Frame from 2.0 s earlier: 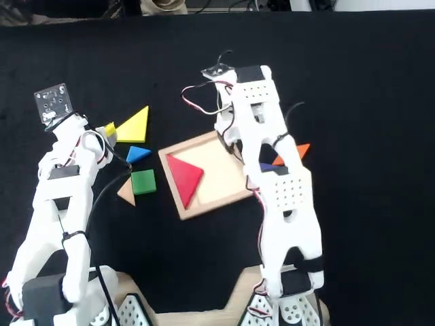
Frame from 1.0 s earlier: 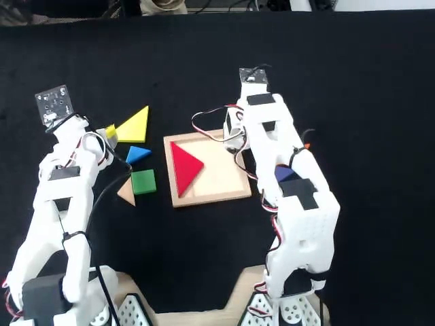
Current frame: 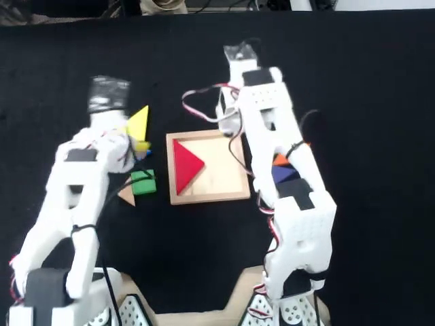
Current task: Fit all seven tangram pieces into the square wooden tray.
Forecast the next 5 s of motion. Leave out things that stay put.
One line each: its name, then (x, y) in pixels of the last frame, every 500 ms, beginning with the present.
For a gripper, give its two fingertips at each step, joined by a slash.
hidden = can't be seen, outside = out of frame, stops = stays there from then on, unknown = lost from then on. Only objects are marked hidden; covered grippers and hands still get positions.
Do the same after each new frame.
large yellow triangle: (135, 129) (135, 129) (135, 129) (135, 129) (136, 130) (135, 128) (134, 120) (148, 116) (179, 140) (211, 168) (219, 179)
left gripper: (148, 147)/(119, 155) (149, 145)/(121, 141) (150, 143)/(122, 126) (150, 145)/(123, 128) (149, 145)/(125, 128) (147, 143)/(126, 126) (146, 134)/(127, 118) (167, 113)/(140, 109) (199, 125)/(169, 133) (225, 154)/(200, 167) (231, 166)/(206, 180)
right gripper: (247, 130)/(254, 129) (270, 128)/(276, 128) (292, 126)/(299, 126) (292, 127)/(299, 127) (292, 127)/(299, 127) (292, 128)/(299, 128) (292, 128)/(299, 128) (297, 128)/(304, 128) (302, 128)/(309, 128) stops

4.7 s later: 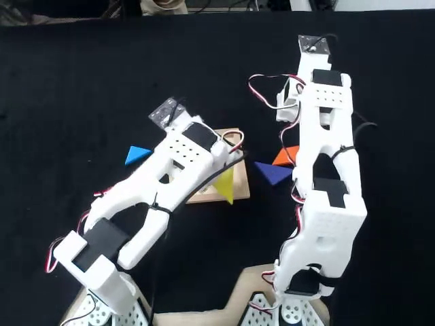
large yellow triangle: (222, 177) (217, 181) (214, 181) (212, 180) (210, 178) (205, 176) (198, 173) (194, 158) (207, 161) (220, 164) (220, 164)
left gripper: (233, 165)/(209, 178) (229, 167)/(204, 181) (226, 167)/(201, 180) (225, 165)/(199, 178) (224, 163)/(197, 175) (222, 162)/(194, 171) (214, 151)/(188, 167) (197, 136)/(176, 171) (213, 121)/(178, 174) (228, 107)/(181, 177) (153, 140)/(112, 175)
right gripper: (303, 127)/(310, 127) (303, 127)/(310, 127) (303, 127)/(310, 127) (303, 127)/(310, 127) (303, 127)/(310, 127) (303, 127)/(310, 127) (303, 128)/(310, 128) (303, 128)/(310, 128) (303, 128)/(310, 128) (303, 128)/(310, 128) (284, 131)/(291, 129)

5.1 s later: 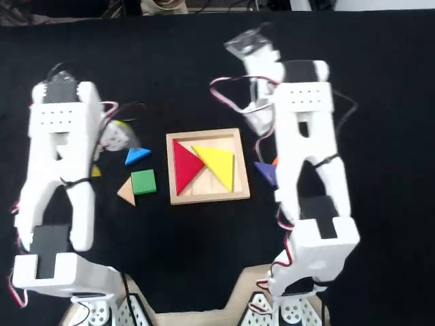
square wooden tray: (207, 166) (207, 166) (207, 166) (207, 166) (208, 169) (209, 171) stops
large red triangle: (185, 166) (185, 166) (185, 166) (185, 166) (186, 169) (187, 172) stops
large yellow triangle: (220, 164) (220, 164) (220, 164) (220, 164) (222, 166) (224, 169) (226, 172) stops
left gripper: (138, 147)/(98, 175) (124, 163)/(95, 184) (111, 180)/(93, 193) (97, 196)/(90, 202) stops
right gripper: (280, 132)/(287, 129) (256, 135)/(262, 132) (232, 138)/(238, 135) (207, 141)/(213, 138) (207, 148)/(213, 145) (207, 155)/(213, 153) (219, 158)/(224, 154) (235, 163)/(240, 158) (241, 182)/(246, 177) (238, 184)/(243, 180) (233, 182)/(237, 178)

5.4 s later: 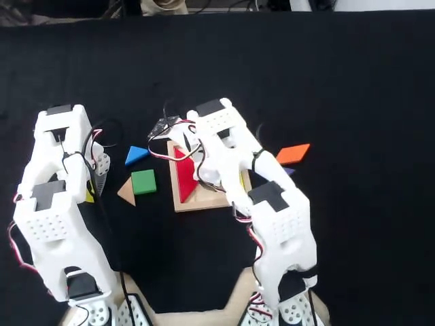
right gripper: (228, 181)/(232, 176) (227, 179)/(231, 174) (227, 177)/(231, 172) (226, 173)/(230, 169) (224, 174)/(228, 169) (225, 171)/(229, 167) (229, 161)/(234, 156) (227, 170)/(231, 165) (224, 170)/(229, 165) stops

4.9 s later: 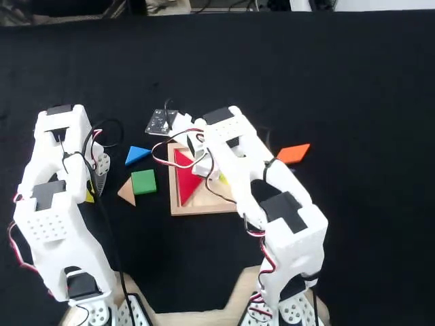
square wooden tray: (209, 177) (209, 177) (210, 178) (213, 178) (220, 185) (230, 195) (235, 200) (235, 200) (235, 200) (233, 201) (232, 203)
large red triangle: (188, 176) (188, 176) (189, 177) (192, 179) (198, 185) (208, 198) (213, 204) (212, 204) (212, 204) (211, 206) (210, 209)
large yellow triangle: (224, 168) (226, 172) (229, 176) (232, 179) (235, 186) (245, 201) (244, 214) (240, 218) (238, 219) stops
right gripper: (220, 170)/(225, 165) (226, 171)/(231, 167) (230, 172)/(234, 167) (232, 170)/(236, 165) (233, 175)/(237, 170) (233, 191)/(237, 185) (235, 214)/(238, 209) (241, 217)/(245, 212) (250, 205)/(254, 200) (246, 200)/(250, 195) (238, 197)/(243, 193)

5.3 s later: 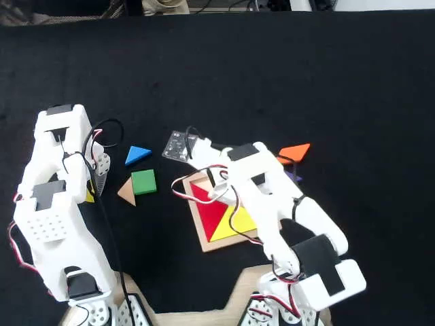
square wooden tray: (231, 204) (225, 185) (219, 167) (215, 155) stops
large red triangle: (209, 210) (204, 188) (198, 167) (194, 154) stops
large yellow triangle: (236, 222) (228, 203) (220, 183) (216, 171) stops
orange parallelogram: (291, 154) (291, 154) (291, 154) (291, 154) hidden hidden hidden (291, 154) (279, 152) (267, 149) (260, 148)
right gripper: (234, 196)/(239, 191) (233, 173)/(238, 169) (232, 151)/(238, 148) (239, 145)/(245, 142) (260, 163)/(266, 161) (280, 182)/(286, 179) (303, 177)/(309, 174) (329, 173)/(335, 170) (309, 162)/(315, 159) (288, 151)/(294, 148) (276, 144)/(282, 141)

